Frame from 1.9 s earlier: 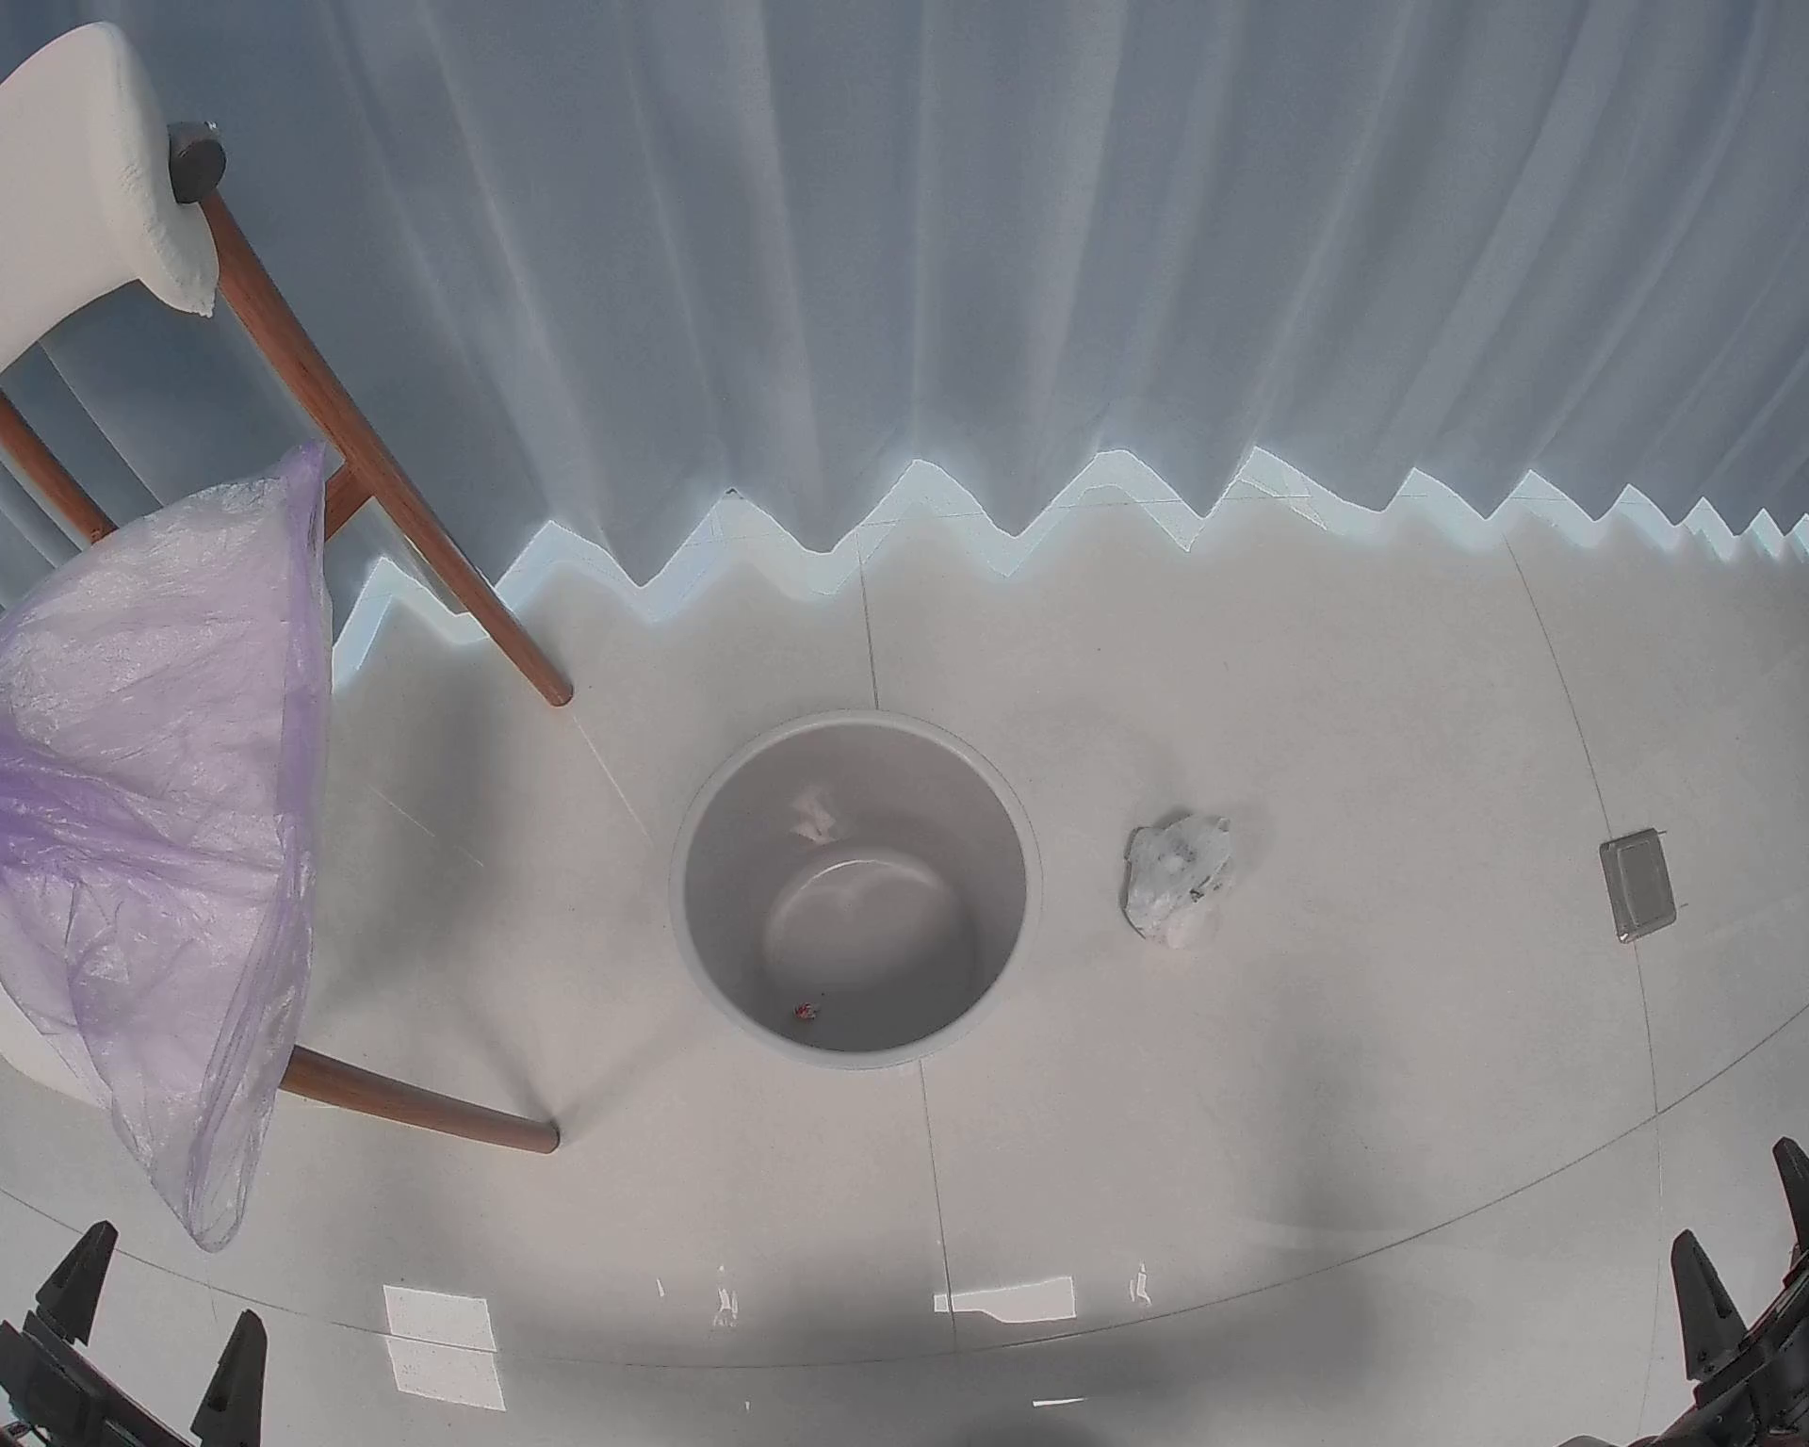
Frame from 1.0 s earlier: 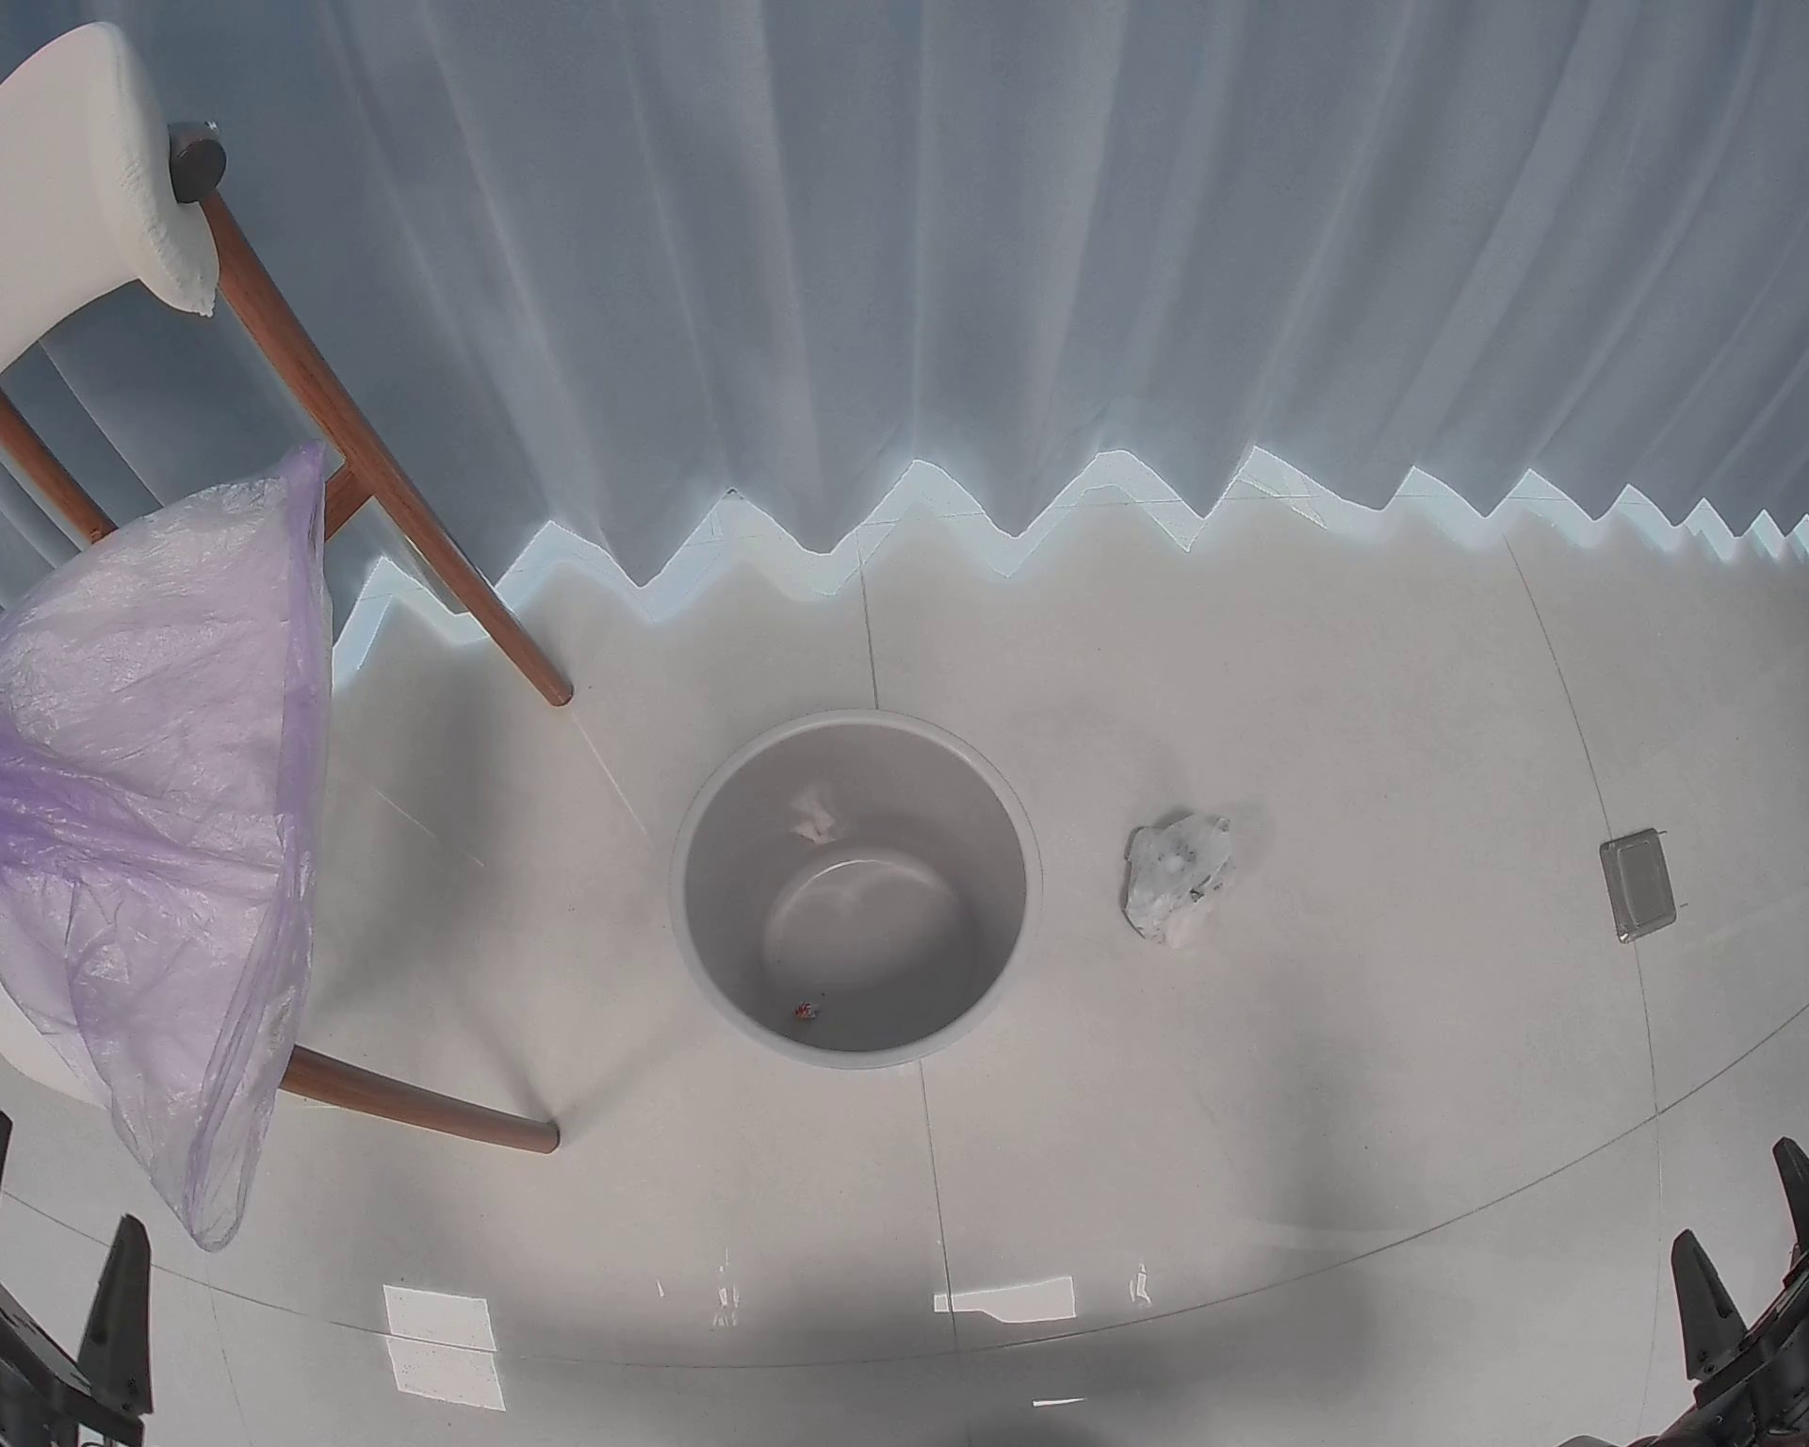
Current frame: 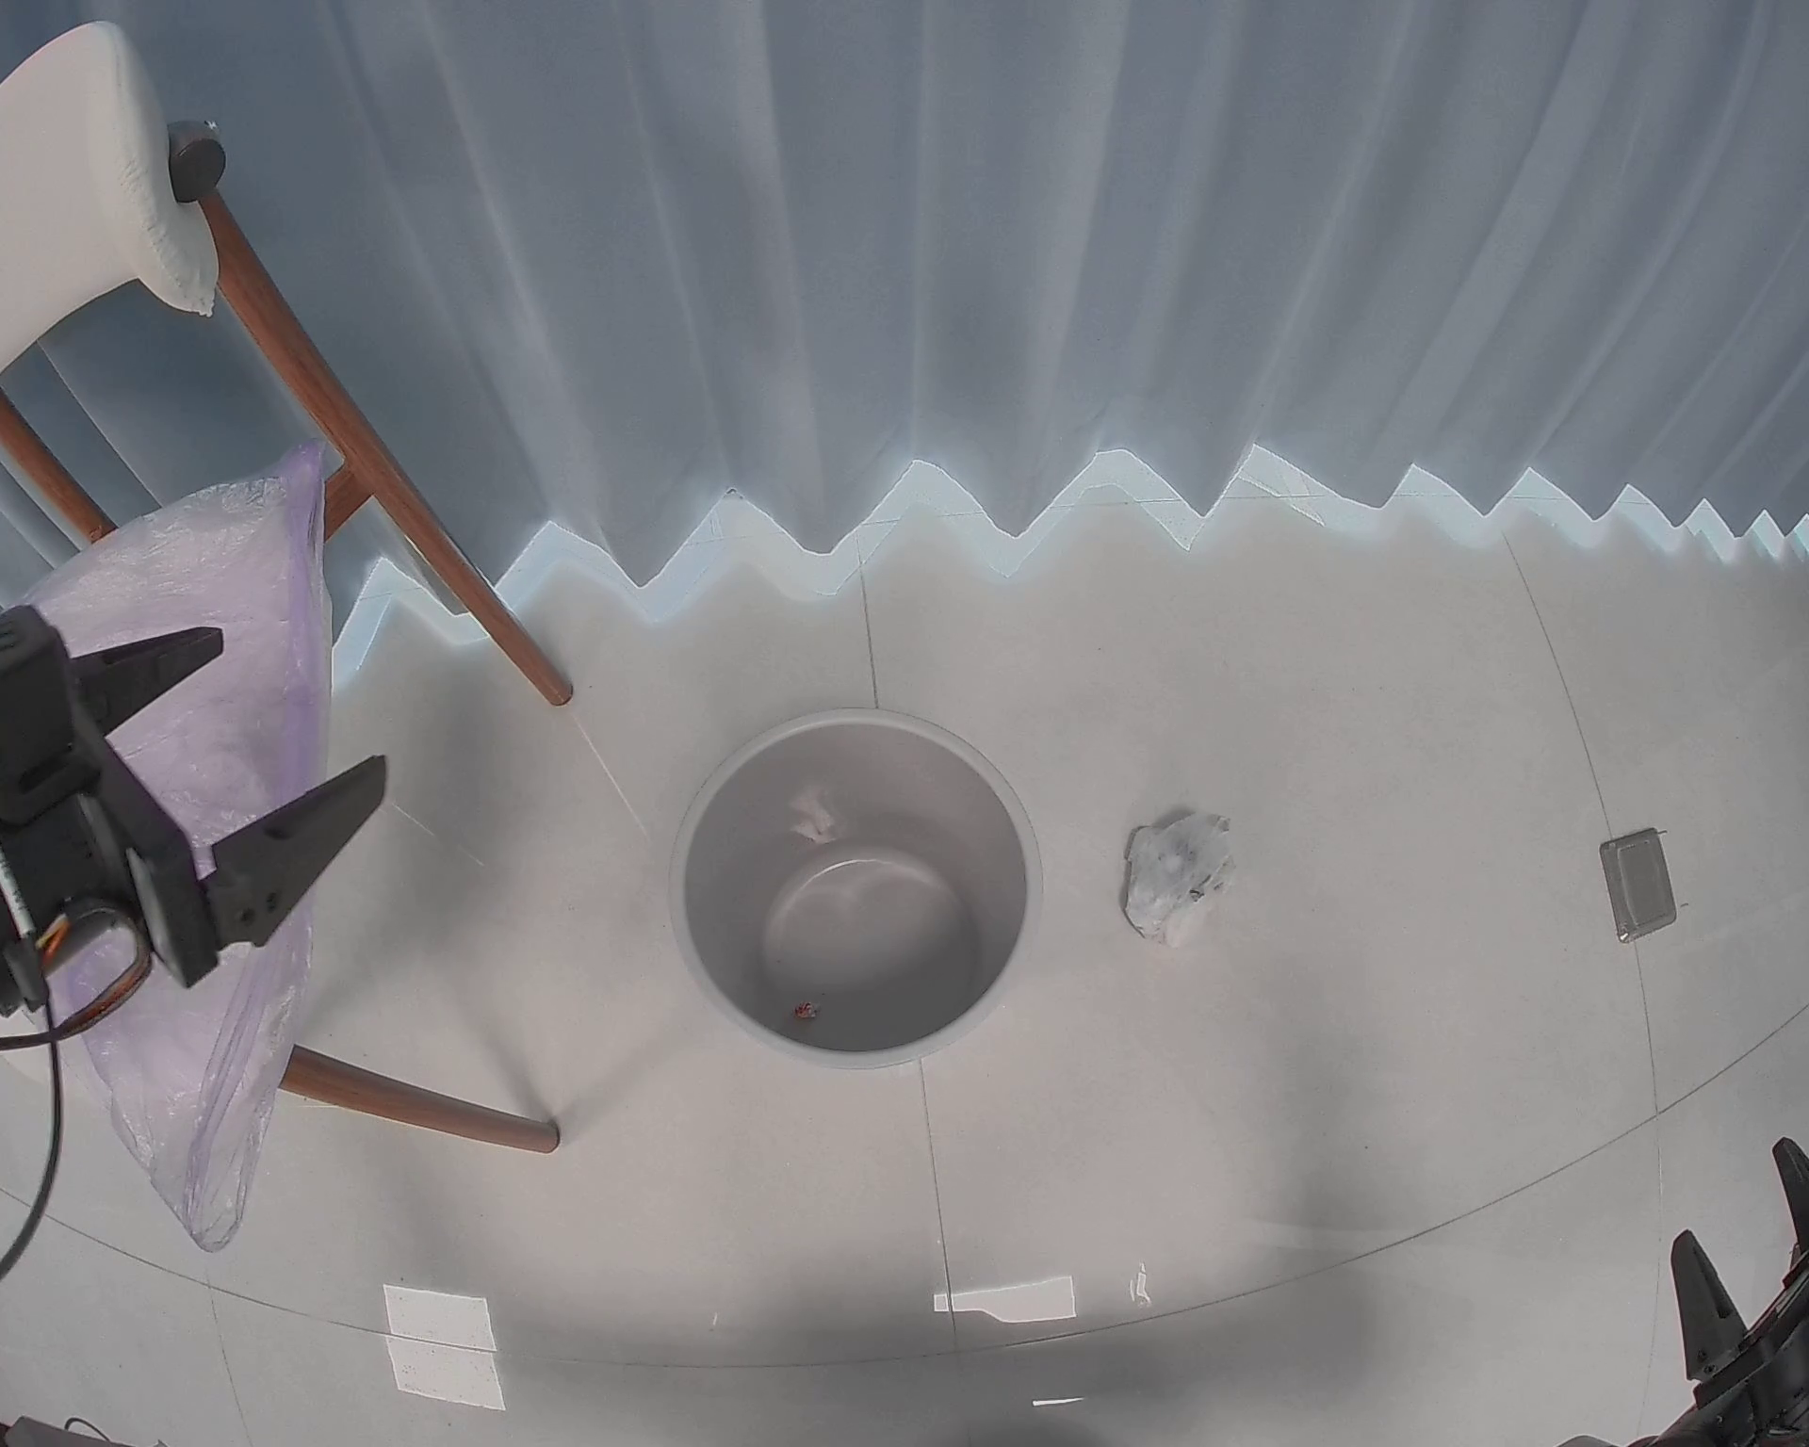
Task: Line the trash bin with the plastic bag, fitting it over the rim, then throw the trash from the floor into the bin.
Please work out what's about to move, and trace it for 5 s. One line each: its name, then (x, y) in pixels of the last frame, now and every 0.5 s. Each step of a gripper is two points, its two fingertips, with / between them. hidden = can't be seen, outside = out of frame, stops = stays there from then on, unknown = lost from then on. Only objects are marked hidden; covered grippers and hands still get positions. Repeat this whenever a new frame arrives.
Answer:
purple plastic bag: (147, 825) (147, 825) (147, 825) (147, 825) (147, 825) (130, 814) (187, 774) (431, 816) (675, 857) (919, 899) (878, 943)
robot's left gripper: (221, 641)/(375, 767) (263, 700)/(423, 827) (232, 714)/(381, 827) (250, 699)/(397, 805) (253, 712)/(340, 780) (243, 686)/(251, 690) (301, 592)/(309, 592) (608, 491)/(620, 486) (1186, 708)/(1211, 706) (913, 1006)/(926, 1012) (780, 964)/(790, 971)

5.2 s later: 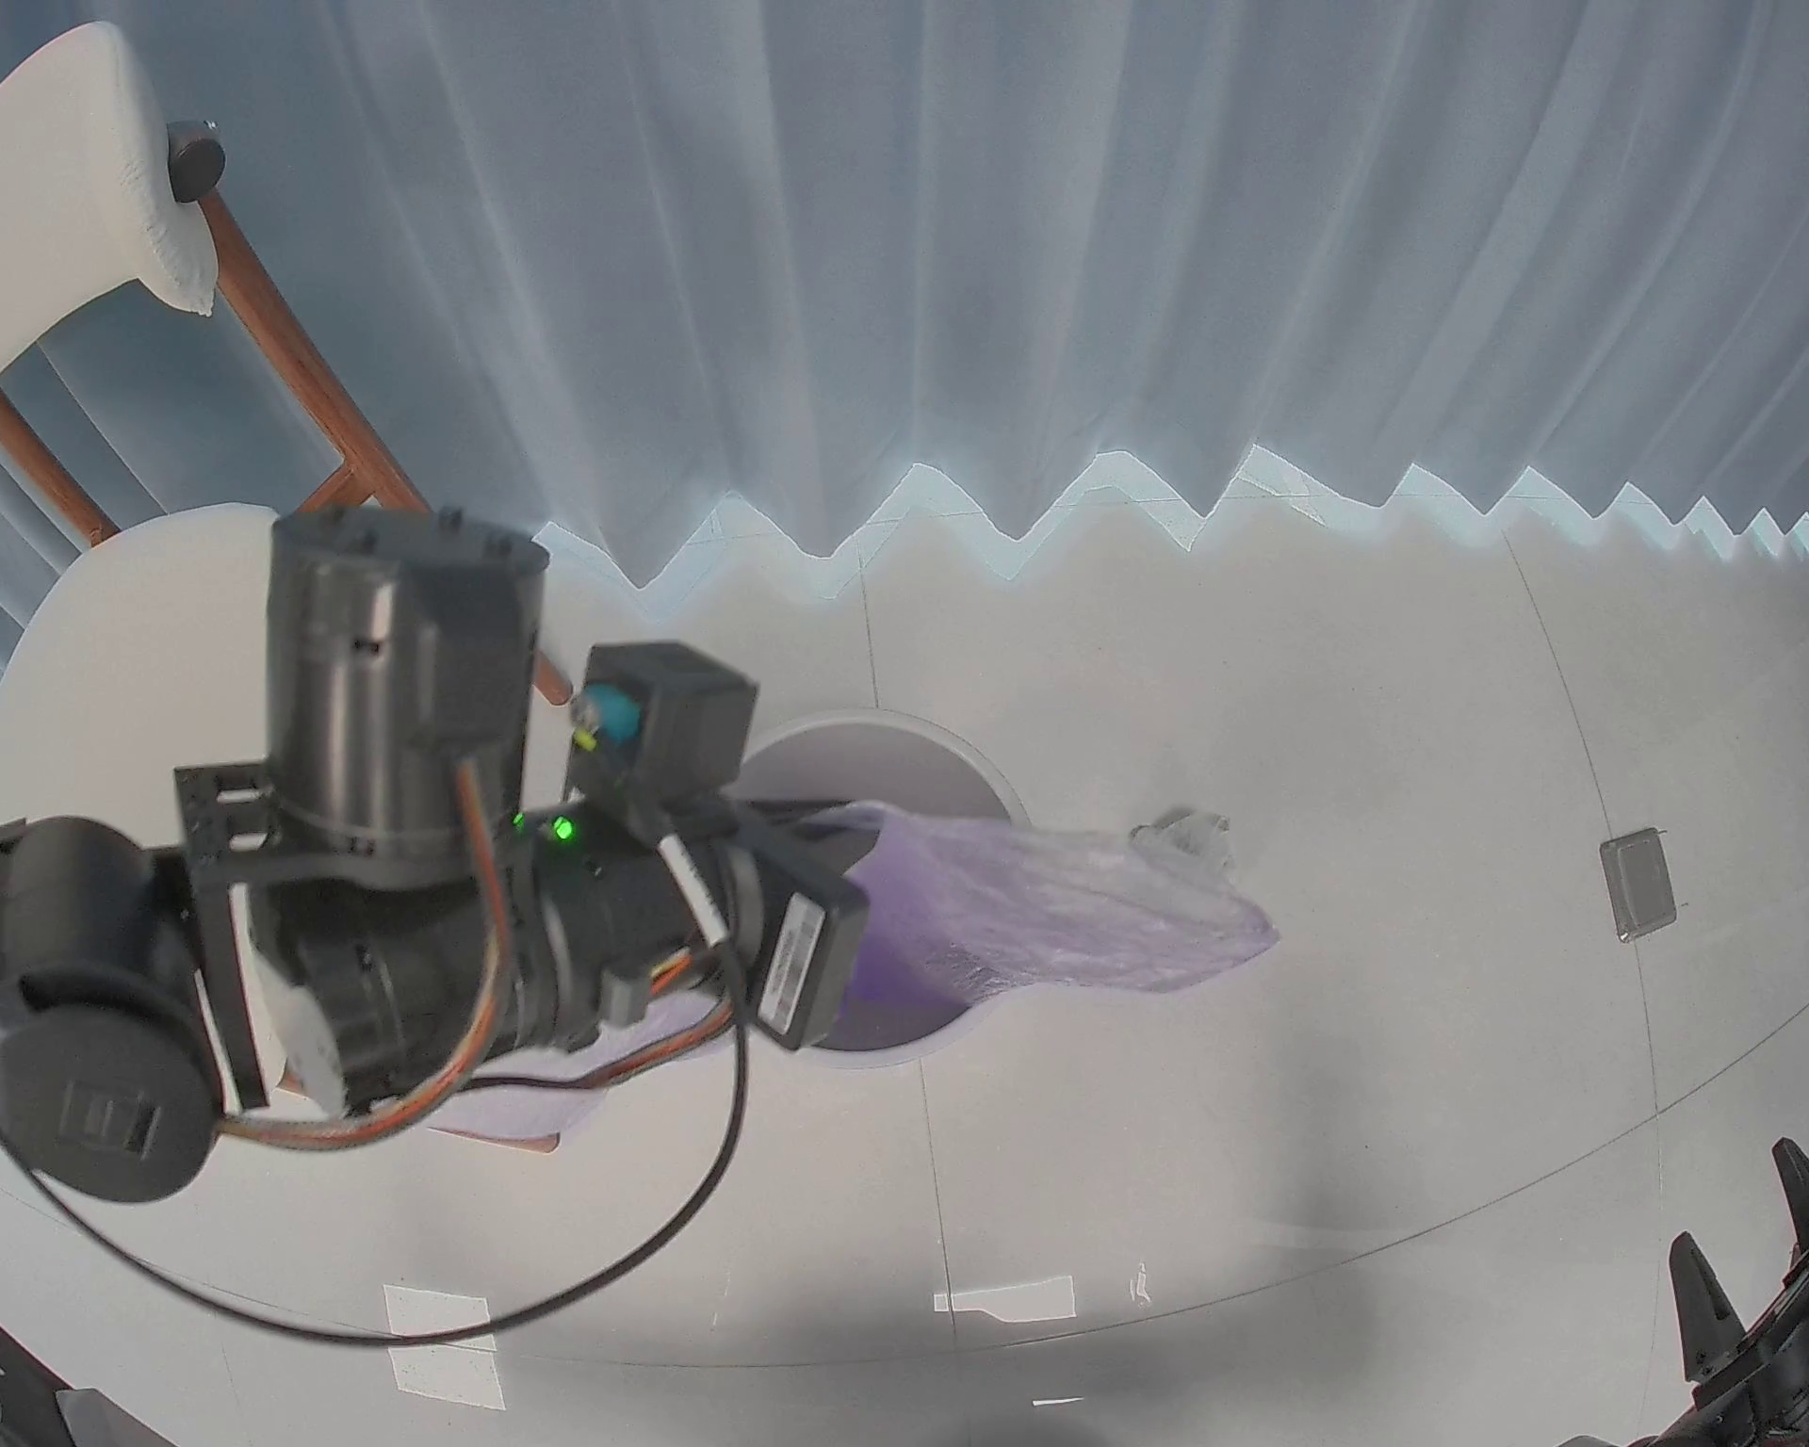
purple plastic bag: (862, 961) (862, 980) (862, 993) (854, 1045) (819, 1097) (814, 1097) (814, 1099) (814, 1094) (815, 1083) (824, 1072) (850, 1057)
robot's left gripper: (862, 814)/(873, 820) (926, 818)/(936, 823) (885, 803)/(895, 808) (826, 962)/(835, 969) (795, 976)/(804, 985) (783, 996)/(792, 1005) (783, 999)/(792, 1008) (775, 983)/(784, 992) (799, 971)/(809, 979) (799, 969)/(809, 978) (821, 989)/(860, 1026)
robot's right gripper: (1675, 1249)/(1770, 1157) (1668, 1258)/(1767, 1158) (1698, 1233)/(1789, 1134) (1665, 1148)/(1693, 1094) (1332, 1159)/(1394, 1249) (1061, 1078)/(1206, 1192) (1042, 1043)/(1183, 1157) (1008, 1086)/(1162, 1189) (987, 1049)/(1138, 1156) (1073, 1075)/(1093, 1088) (1133, 1017)/(1143, 1020)

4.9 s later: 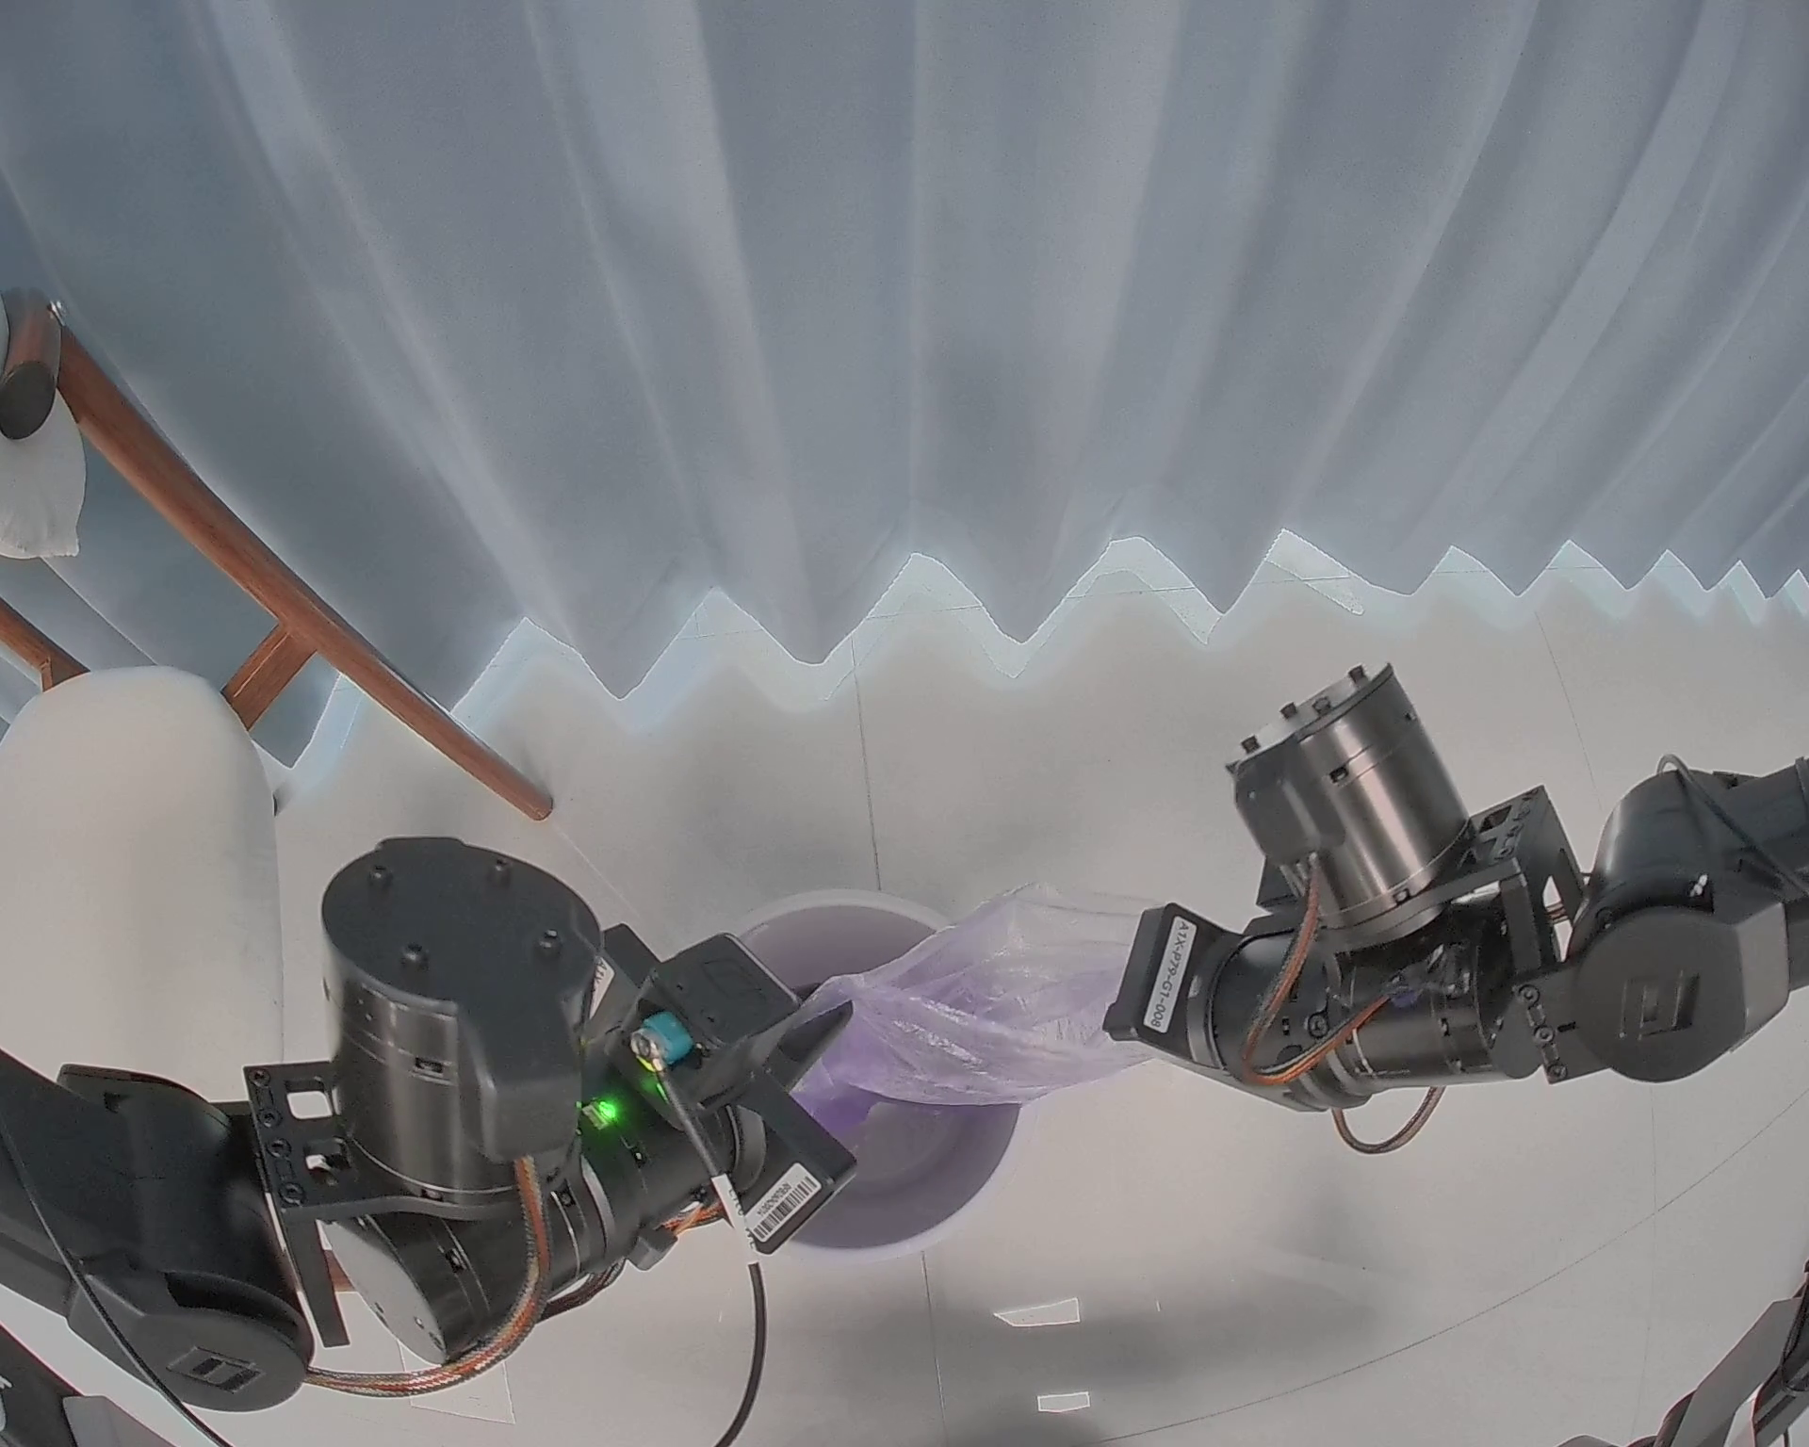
purple plastic bag: (842, 1063) (882, 1034) (904, 1063) (955, 1127) (957, 1165) (963, 1168) (969, 1167) (980, 1150) (995, 1135) (1023, 1126) (1035, 1130)
robot's left gripper: (828, 998)/(838, 1009) (742, 891)/(945, 1038) (600, 835)/(798, 940) (557, 1001)/(721, 1153) (659, 1041)/(833, 1231) (802, 1181)/(966, 1387) (829, 1125)/(994, 1305) (779, 1111)/(924, 1282) (665, 1109)/(801, 1279) (623, 1171)/(749, 1342) (693, 1196)/(810, 1370)
robot's right gripper: (1115, 1034)/(1124, 1038) (1202, 1023)/(1210, 1021) (1255, 1065)/(1262, 1062) (1261, 1087)/(1267, 1084) (1261, 1093)/(1268, 1089) (1262, 1090)/(1269, 1086) (1260, 1089)/(1267, 1085) (1279, 999)/(1286, 997) (1324, 923)/(1331, 921) (1331, 862)/(1337, 861) (1326, 860)/(1333, 860)

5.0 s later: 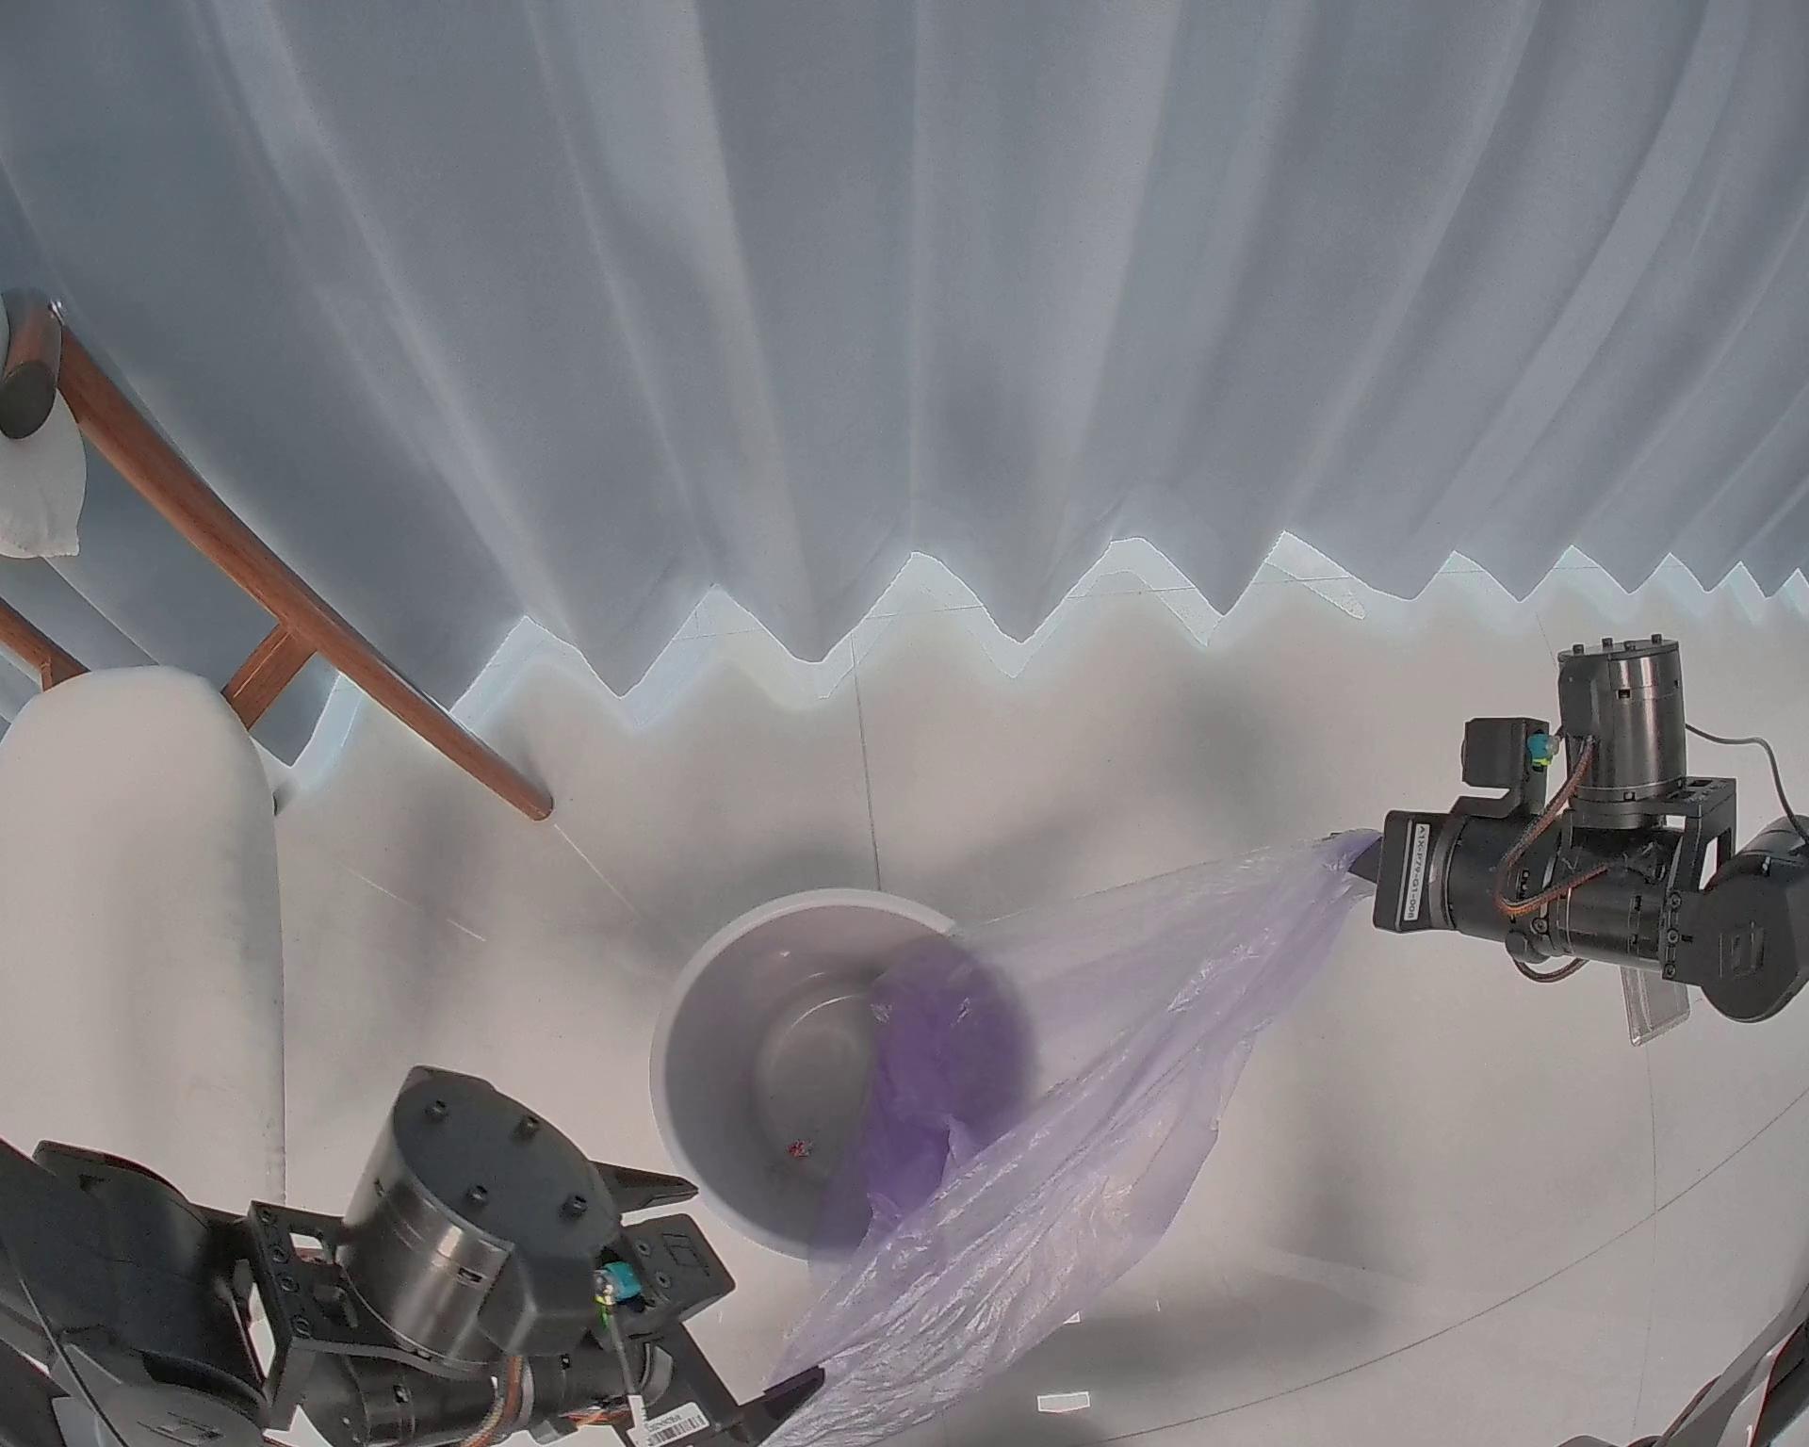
purple plastic bag: (1035, 1130) (1052, 1125) (1063, 1130) (1079, 1118) (1094, 1118) (1037, 1098) (973, 1132) (960, 1148) (985, 1095) (947, 1013) (876, 910)
robot's left gripper: (693, 1196)/(810, 1370) (705, 1228)/(811, 1392) (830, 1269)/(922, 1435) (898, 1300)/(964, 1425) (952, 1292)/(957, 1300) (758, 1089)/(765, 1095) (678, 1063)/(686, 1068) (689, 1103)/(696, 1107) (739, 1060)/(747, 1063) (732, 938)/(739, 940) (639, 896)/(646, 898)
robot's right gripper: (1326, 860)/(1333, 860) (1318, 836)/(1325, 836) (1313, 840)/(1319, 840) (1312, 834)/(1319, 834) (1314, 827)/(1321, 827) (1302, 831)/(1308, 831) (1279, 969)/(1285, 966) (1277, 982)/(1284, 979) (1234, 891)/(1241, 890) (1174, 811)/(1181, 811) (1109, 757)/(1116, 757)

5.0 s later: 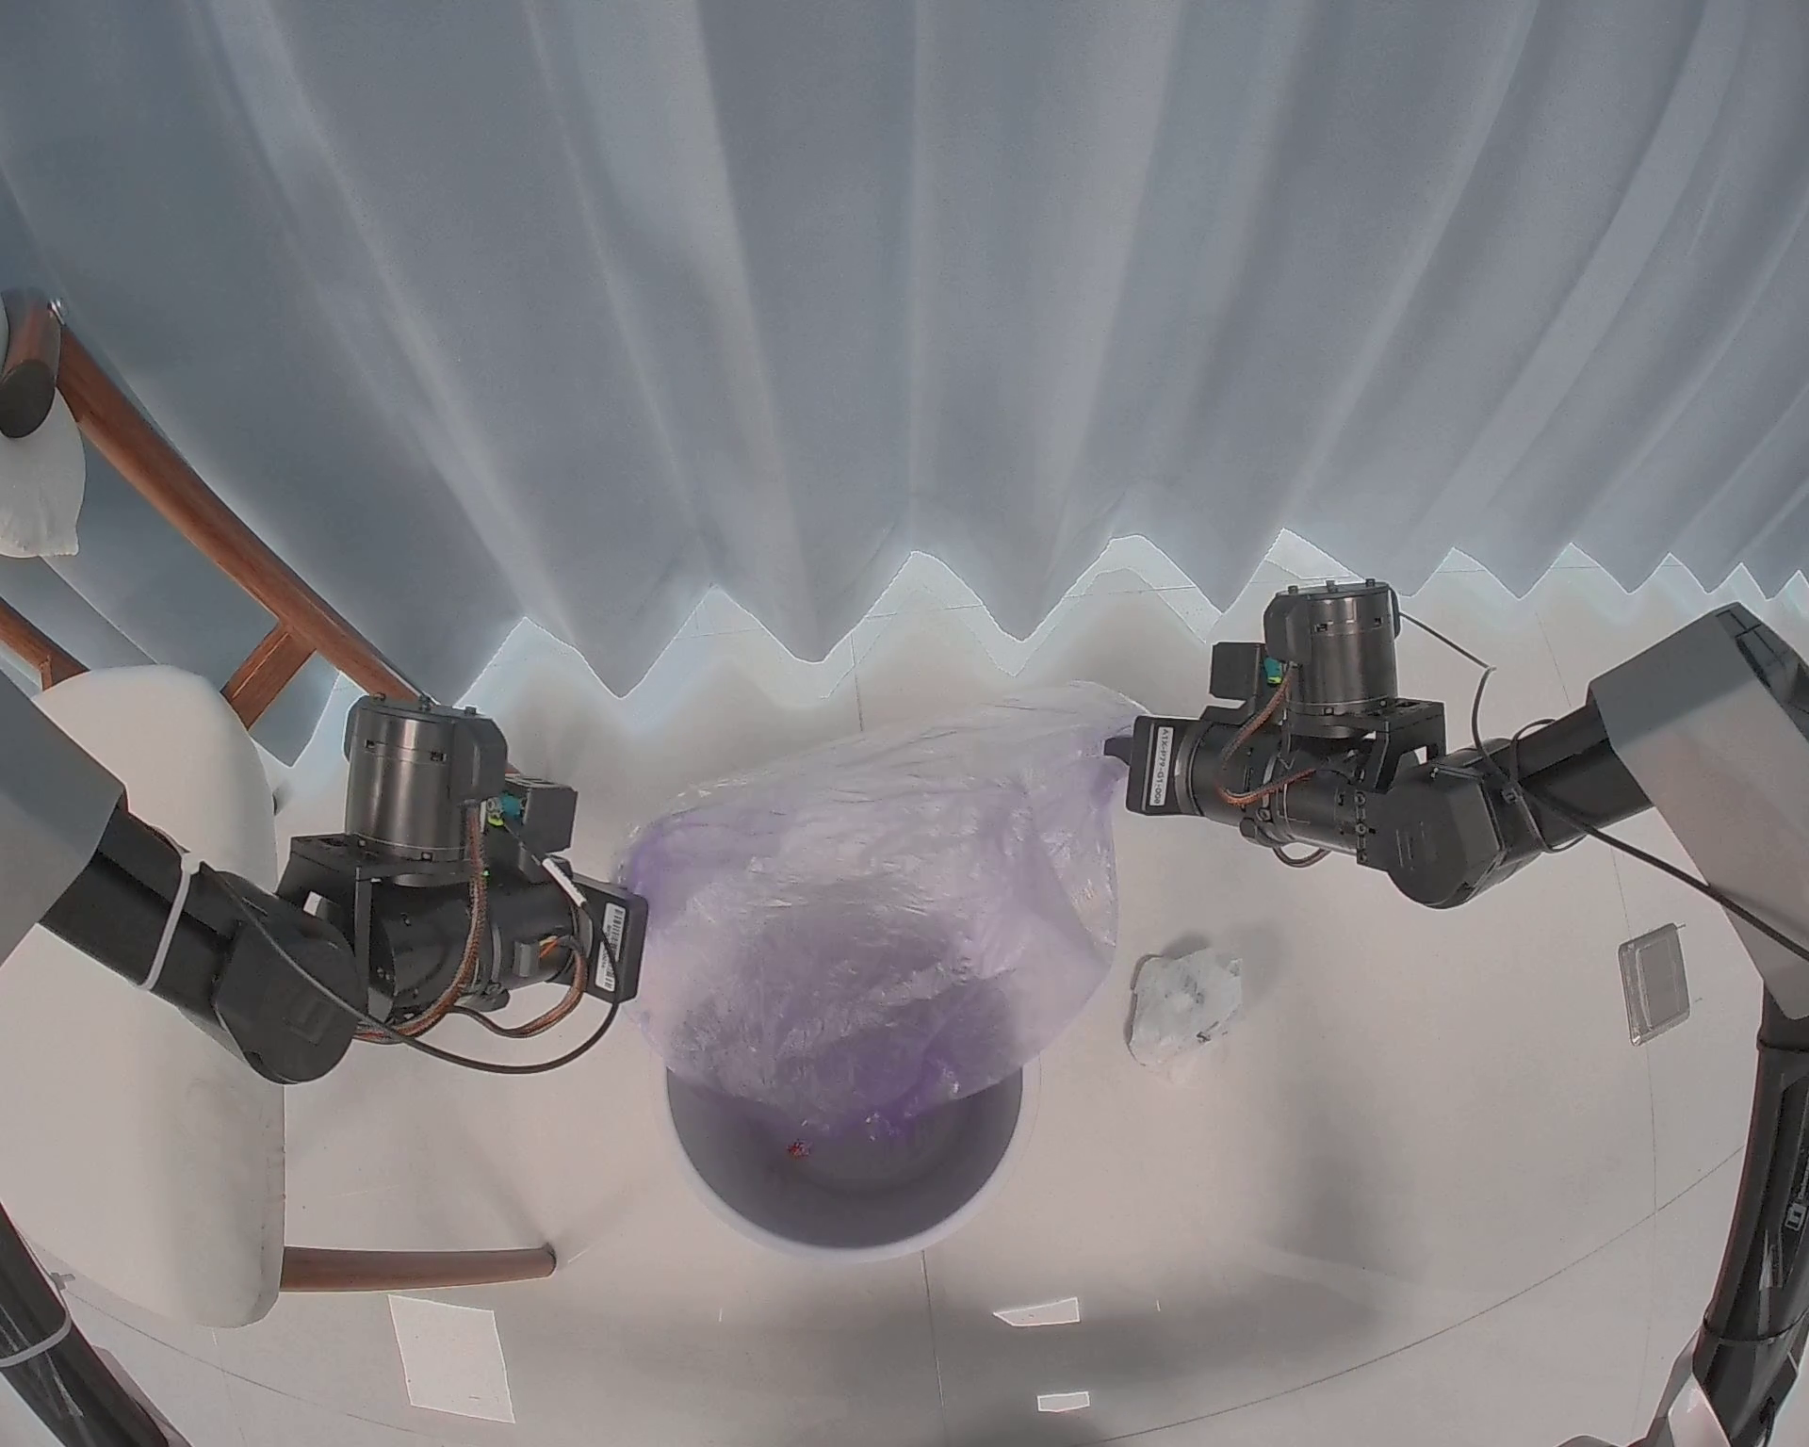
purple plastic bag: (876, 910) (842, 961) (842, 964) (834, 992) (828, 1013) (836, 1016) (839, 1017) (837, 1017) (842, 1039) (855, 1088) (868, 1136)
robot's left gripper: (639, 896)/(646, 898) (561, 975)/(567, 977) (571, 966)/(576, 968) (570, 1018)/(576, 1020) (562, 1059)/(568, 1062) (584, 1073)/(590, 1077) (587, 1087)/(592, 1090) (584, 1084)/(590, 1087) (576, 1092)/(583, 1095) (553, 1149)/(559, 1153) (556, 1214)/(562, 1217)
robot's right gripper: (1109, 757)/(1116, 757) (1098, 803)/(1105, 802) (1082, 810)/(1088, 810) (1078, 851)/(1085, 851) (1062, 870)/(1157, 875) (1011, 902)/(1135, 942) (915, 861)/(1045, 836) (860, 943)/(966, 909) (940, 979)/(948, 977) (1060, 1133)/(1067, 1129) (1096, 1291)/(1103, 1285)

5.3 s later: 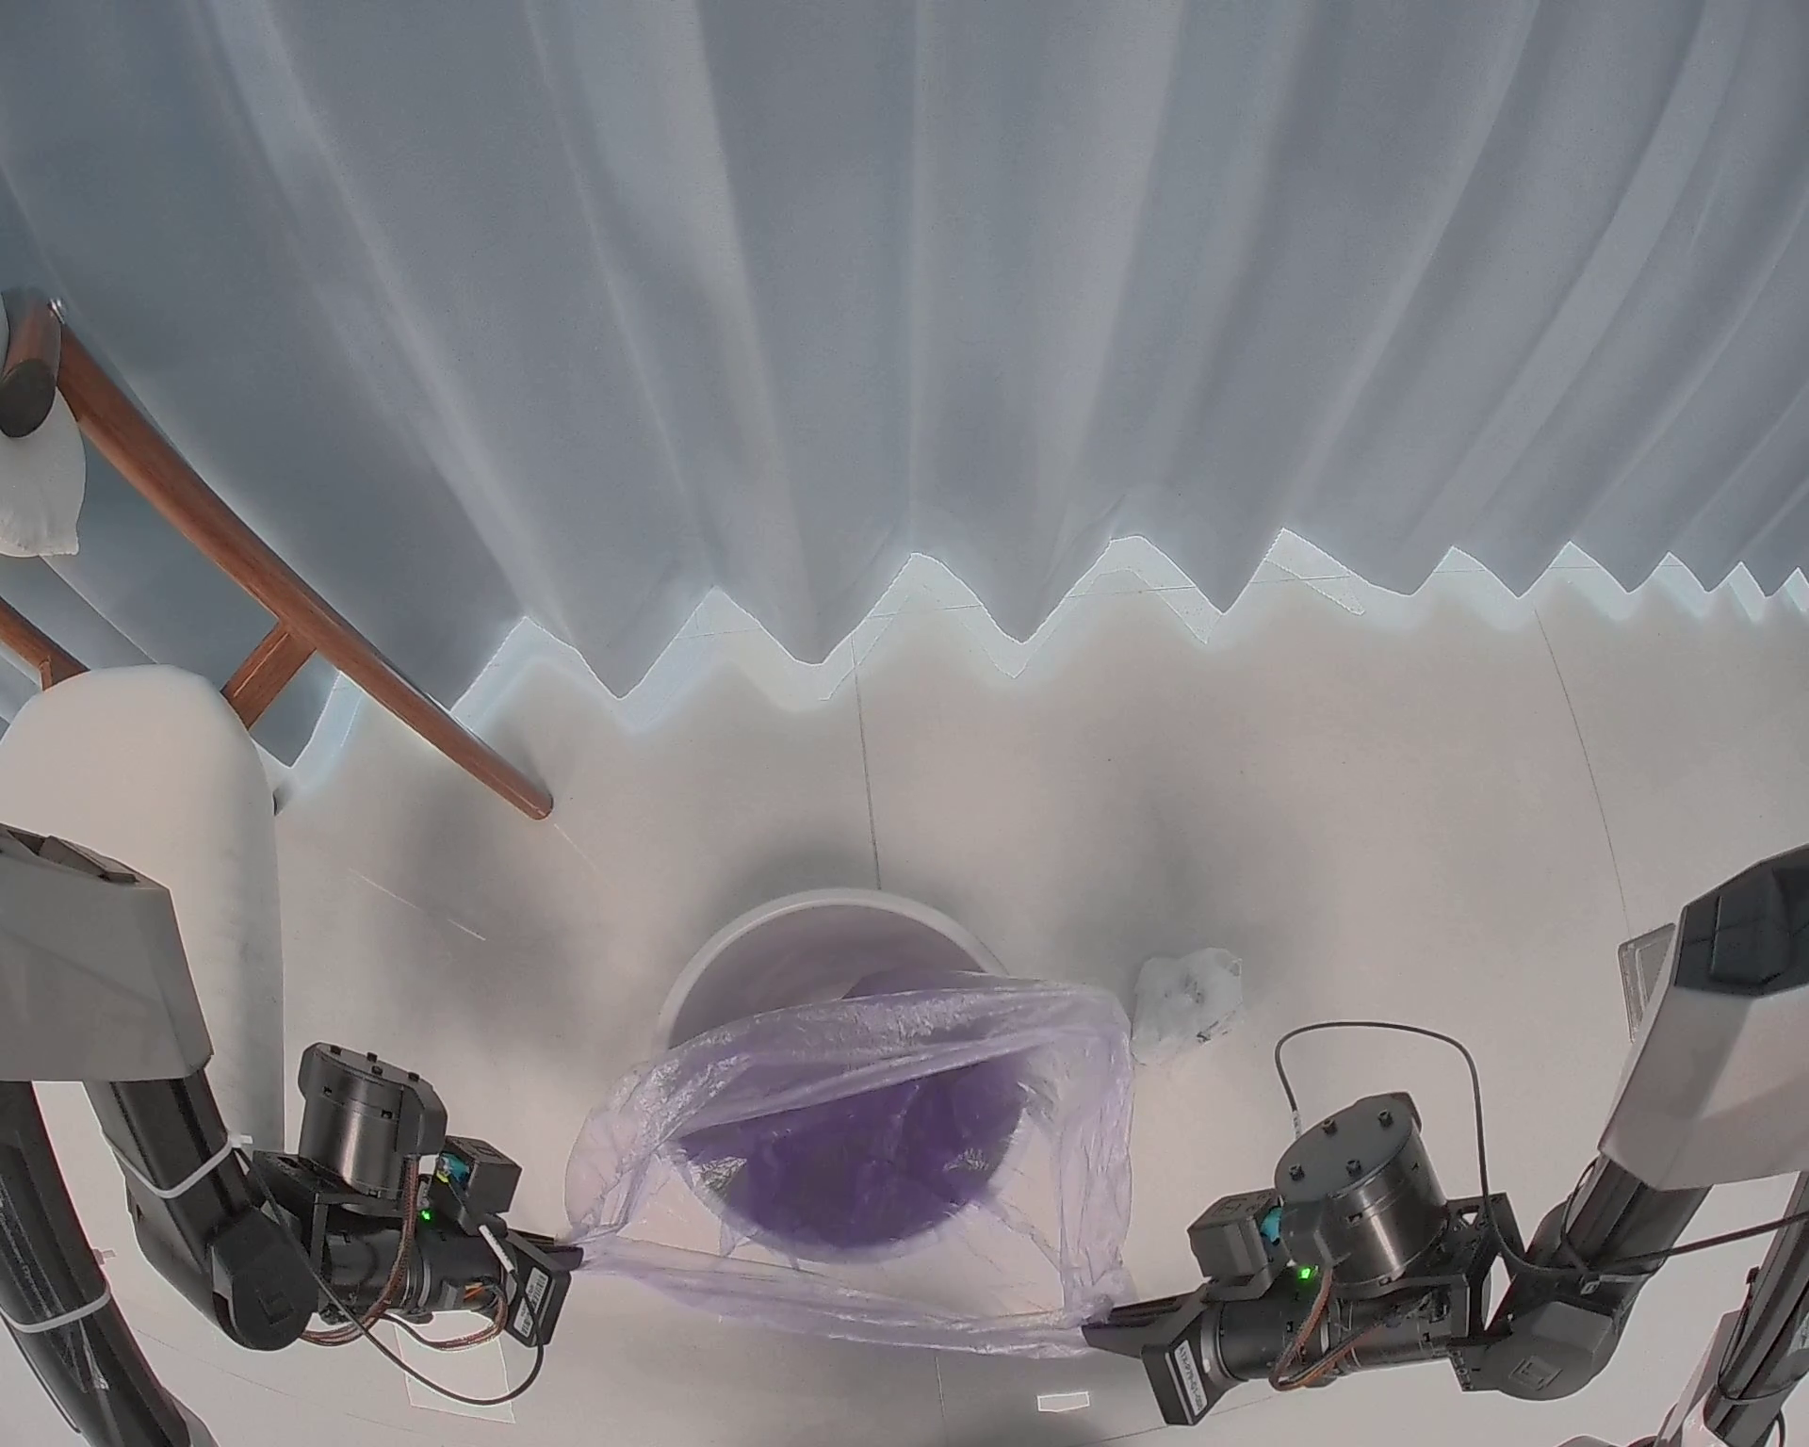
purple plastic bag: (876, 1164) (883, 1194) (901, 1172) (915, 1146) stops
robot's left gripper: (570, 1253)/(576, 1257) (576, 1266)/(581, 1269) (593, 1220)/(598, 1224) (596, 1178)/(601, 1181) (594, 1140)/(601, 1144) (535, 1132)/(649, 1207) (617, 1112)/(720, 1232) (751, 1071)/(836, 1224) (839, 1047)/(935, 1188) (859, 1095)/(903, 1154) (855, 1067)/(861, 1073)
robot's right gripper: (1092, 1343)/(1099, 1338) (1075, 1339)/(1082, 1334) (1114, 1321)/(1121, 1316) (1094, 1268)/(1119, 1256) (1109, 1317)/(1227, 1247) (1148, 1283)/(1268, 1211) (1175, 1202)/(1298, 1147) (1182, 1169)/(1305, 1124) (1169, 1138)/(1294, 1100) (1138, 1124)/(1263, 1095) (1121, 1104)/(1246, 1079)

